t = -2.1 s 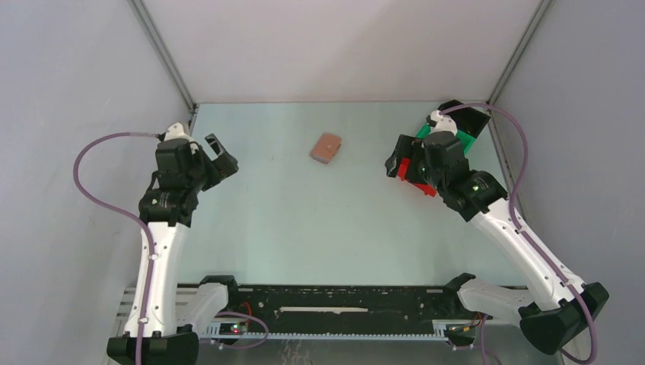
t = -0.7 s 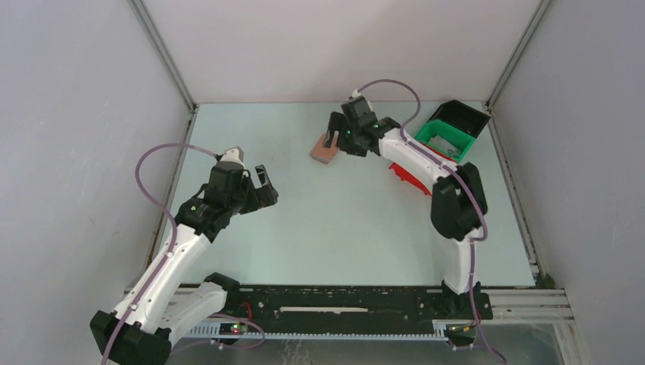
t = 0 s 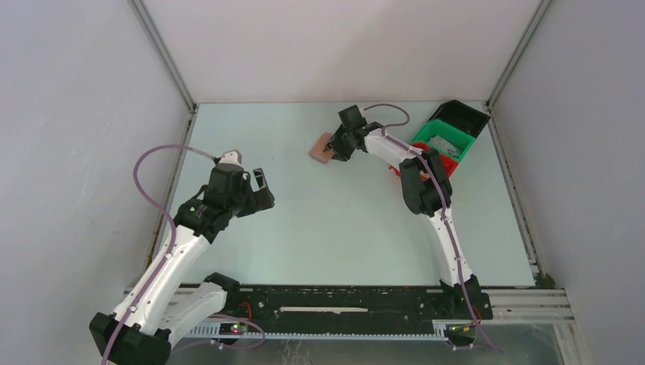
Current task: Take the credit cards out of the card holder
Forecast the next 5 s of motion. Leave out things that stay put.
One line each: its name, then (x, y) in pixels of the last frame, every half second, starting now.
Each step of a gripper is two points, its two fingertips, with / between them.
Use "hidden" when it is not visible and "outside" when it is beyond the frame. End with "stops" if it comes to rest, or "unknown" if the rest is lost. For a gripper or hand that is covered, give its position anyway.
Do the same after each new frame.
brown card holder: (324, 147) (327, 187) (330, 227) (334, 234) (334, 234) (333, 234) (337, 234) (334, 236) stops
robot's left gripper: (244, 205)/(271, 197) (242, 205)/(270, 197) (249, 202)/(276, 195) (267, 220)/(291, 211) (268, 221)/(292, 209) (280, 227)/(304, 217) (286, 230)/(311, 222) (281, 222)/(307, 216) (287, 221)/(312, 216) (294, 222)/(318, 217) (294, 222)/(318, 217)
robot's right gripper: (326, 151)/(333, 157) (331, 164)/(331, 164) (339, 233)/(339, 233) (331, 226)/(342, 226) (335, 232)/(345, 231) (340, 230)/(340, 230) (357, 228)/(357, 228) (351, 224)/(351, 224) (353, 220)/(353, 220) (382, 237)/(387, 239) (355, 216)/(365, 218)

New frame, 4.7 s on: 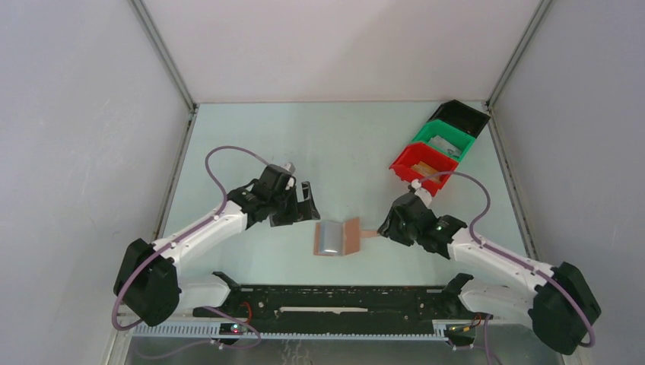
robot's left gripper: (294, 221)/(318, 217) (291, 222)/(316, 217) (285, 223)/(310, 217) (288, 226)/(312, 222) (308, 229)/(329, 226) (317, 234)/(338, 231) (334, 233)/(353, 230) (349, 234)/(367, 230) (348, 231)/(366, 226) (338, 223)/(357, 219) (322, 232)/(343, 227)
robot's right gripper: (380, 231)/(390, 235) (338, 225)/(345, 226) (323, 234)/(325, 234) (357, 237)/(358, 237) (363, 240)/(364, 240) (361, 239)/(362, 239) (366, 242)/(367, 242) (372, 235)/(374, 235) (353, 238)/(354, 238) stops

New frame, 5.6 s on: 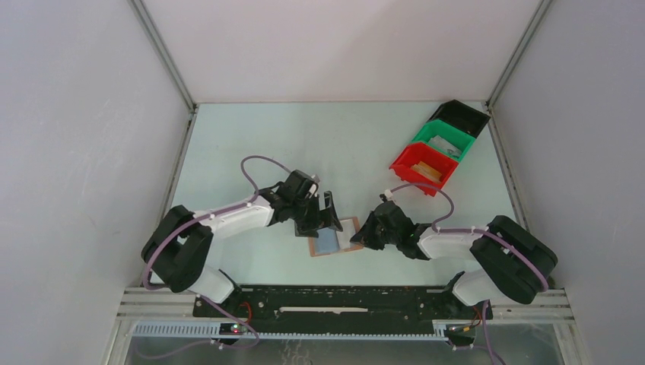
robot's left gripper: (319, 235)/(341, 229) (319, 235)/(341, 229) (314, 233)/(337, 228) (318, 233)/(341, 229) (319, 234)/(342, 230) (331, 234)/(352, 229) (338, 234)/(360, 230) (352, 231)/(373, 227) (362, 225)/(381, 220) (333, 214)/(352, 209) (319, 228)/(335, 223)
robot's right gripper: (352, 240)/(352, 240) (351, 240)/(351, 240) (352, 240)/(352, 240) (352, 239)/(352, 239) (353, 240)/(353, 240) (354, 240)/(354, 240) (365, 237)/(372, 240) (370, 234)/(377, 236) (366, 234)/(371, 236) (362, 238)/(367, 239) (345, 232)/(349, 233)

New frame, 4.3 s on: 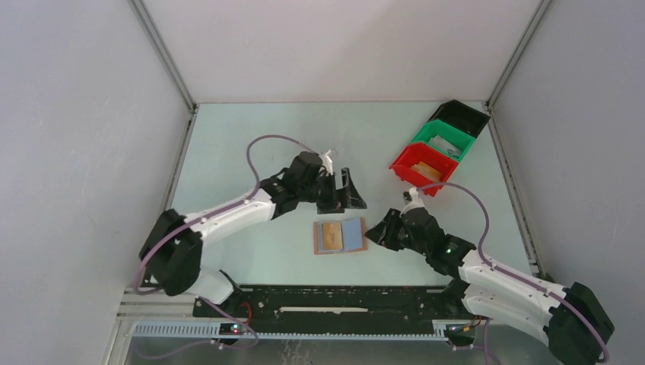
brown card holder: (341, 236) (341, 236) (341, 236) (343, 236) (344, 236) (346, 235) (349, 235) (350, 235) (353, 235) stops
orange credit card: (333, 236) (333, 236) (333, 236) (336, 236) (336, 234) (339, 234) (342, 234) (343, 235) (346, 235) (348, 235) (356, 233)
robot's left gripper: (345, 210)/(365, 206) (320, 227)/(337, 222) (320, 233)/(332, 229) (321, 234)/(328, 231) (325, 231)/(325, 231) (325, 230)/(325, 230) (324, 231)/(324, 231) (316, 228)/(324, 226) (326, 235)/(333, 235) stops
robot's right gripper: (366, 234)/(372, 235) (344, 233)/(348, 234) (345, 234)/(349, 236) (343, 233)/(346, 235) (344, 234)/(344, 234) (347, 232)/(347, 232) (351, 232)/(351, 232) (352, 233)/(352, 233) (353, 233)/(353, 233) (357, 232)/(357, 232) (364, 231)/(364, 231)

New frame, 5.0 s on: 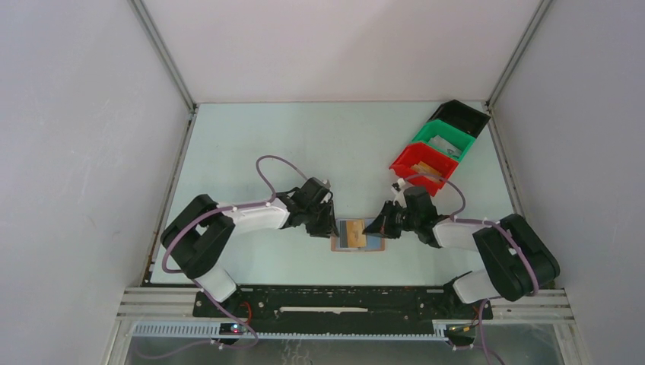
orange credit card: (356, 233) (365, 229) (372, 219) (369, 206) (361, 197) (353, 196) (348, 198) (347, 199) (356, 190) (389, 161) (411, 130)
robot's left gripper: (331, 236)/(338, 235) (331, 236)/(338, 235) (322, 236)/(330, 236) (320, 216)/(331, 215) (326, 211)/(341, 210) (340, 199)/(346, 198) (344, 195)/(344, 195) (344, 195)/(344, 195) (342, 199)/(346, 198) (321, 187)/(335, 184) (290, 164)/(312, 165)
robot's right gripper: (365, 231)/(365, 231) (373, 227)/(373, 227) (380, 220)/(380, 220) (377, 205)/(377, 205) (370, 195)/(370, 195) (362, 193)/(362, 193) (356, 196)/(356, 196) (354, 195)/(355, 196) (356, 195)/(356, 195) (402, 156)/(402, 156) (416, 120)/(416, 120)

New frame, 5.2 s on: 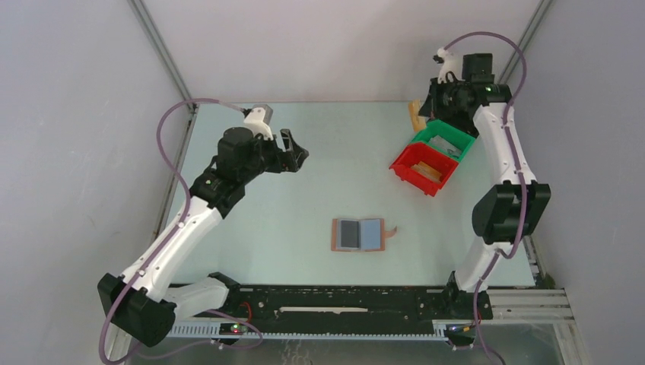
orange credit card: (417, 116) (420, 138) (423, 163) (426, 170) stops
robot's left gripper: (283, 150)/(306, 151) (277, 136)/(303, 140) (279, 124)/(303, 128) (274, 123)/(299, 126) (275, 123)/(299, 126) (275, 145)/(299, 143) (302, 207)/(322, 205) (327, 229)/(343, 227) (336, 234)/(351, 232) (338, 237)/(352, 235) (345, 230)/(359, 227)
robot's right gripper: (420, 114)/(420, 114) (424, 134)/(424, 134) (426, 161)/(426, 161) (429, 166)/(431, 166) (420, 155)/(429, 151) (380, 160)/(390, 159) (362, 220)/(371, 221) (359, 229)/(362, 230) (359, 226)/(362, 226) (365, 230)/(367, 231) (366, 233)/(369, 234)

